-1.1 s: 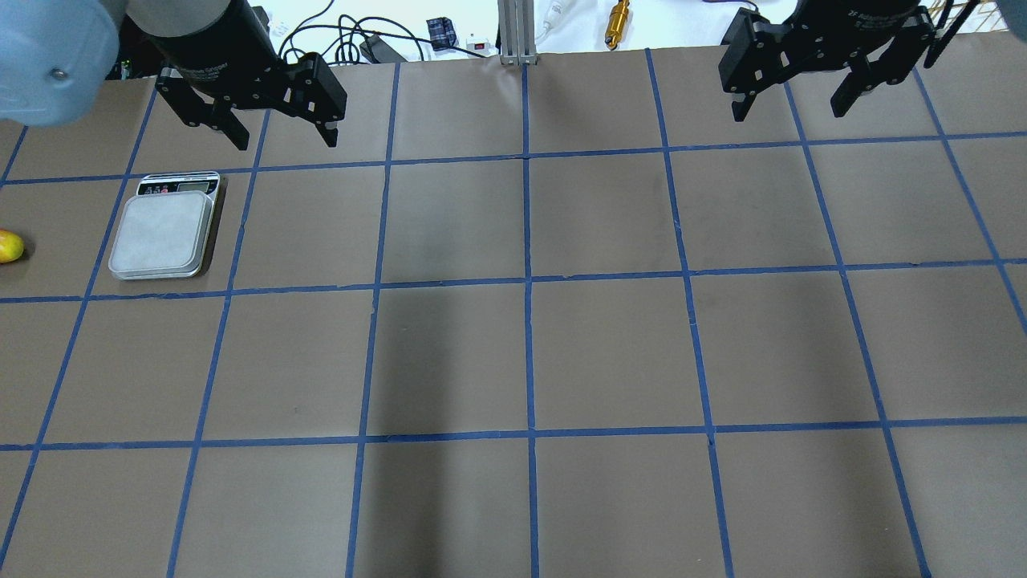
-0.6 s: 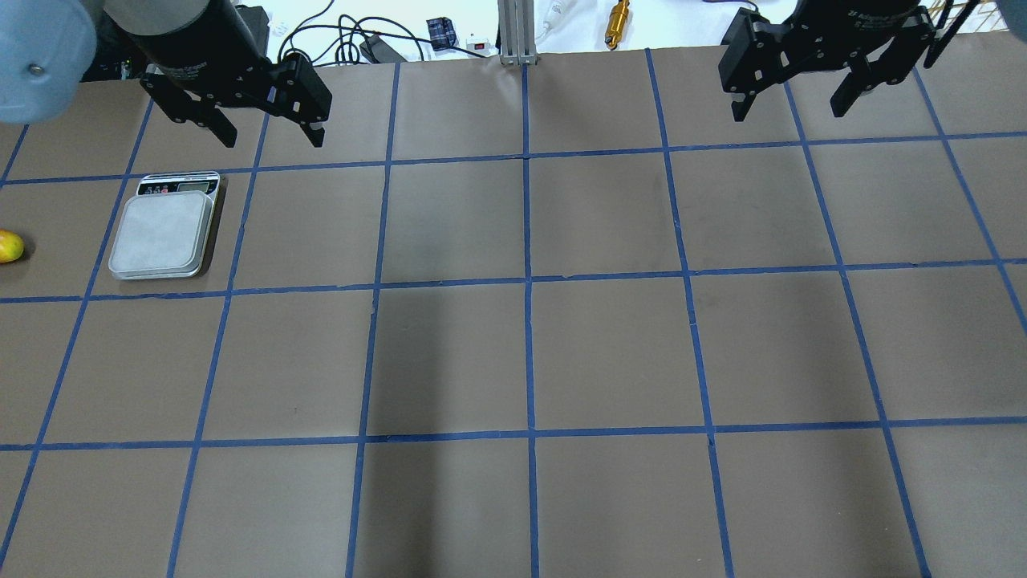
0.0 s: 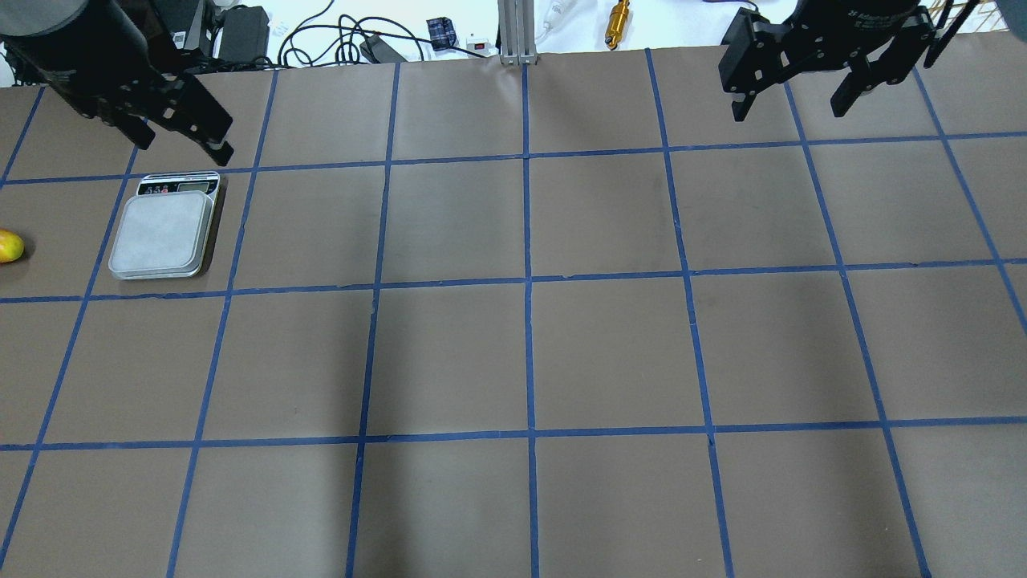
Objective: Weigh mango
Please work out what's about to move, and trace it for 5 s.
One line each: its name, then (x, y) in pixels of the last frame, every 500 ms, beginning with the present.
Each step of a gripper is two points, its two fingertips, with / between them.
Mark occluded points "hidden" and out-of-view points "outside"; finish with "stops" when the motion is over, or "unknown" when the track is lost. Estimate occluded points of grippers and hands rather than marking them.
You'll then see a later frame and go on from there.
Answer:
robot's left gripper: (153, 144)/(227, 160) (11, 165)/(70, 197) outside outside outside outside outside outside outside outside outside

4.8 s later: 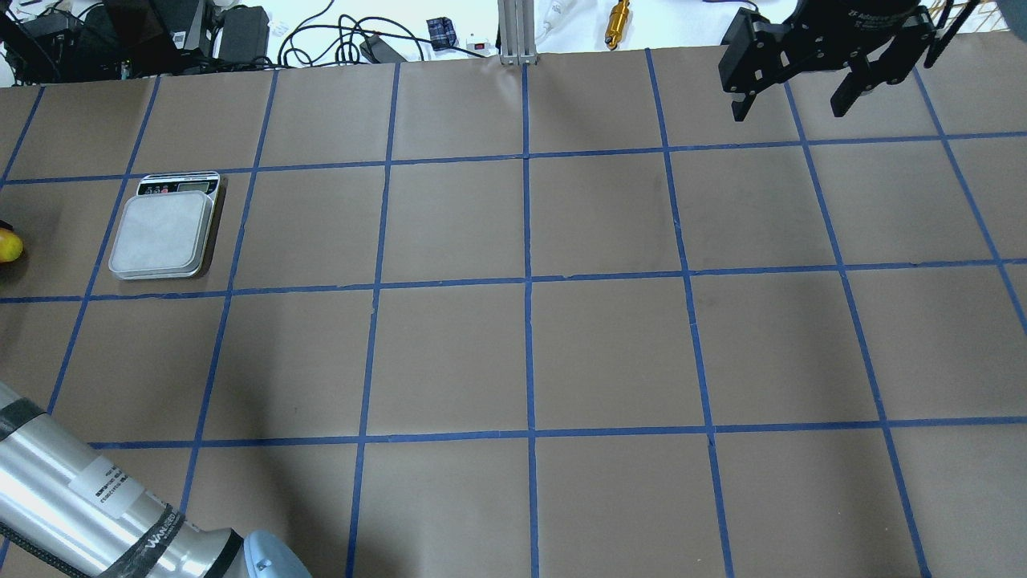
red-yellow mango: (5, 246) (2, 237) (6, 206) (48, 196) (107, 202) (138, 207) stops
robot's left gripper: outside outside (0, 197)/outside (55, 187)/(44, 217) (119, 192)/(113, 221) (142, 200)/(138, 228) (148, 202)/(143, 233) (129, 179)/(124, 227) (78, 157)/(79, 209) (15, 157)/(22, 217) (25, 169)/(61, 218)

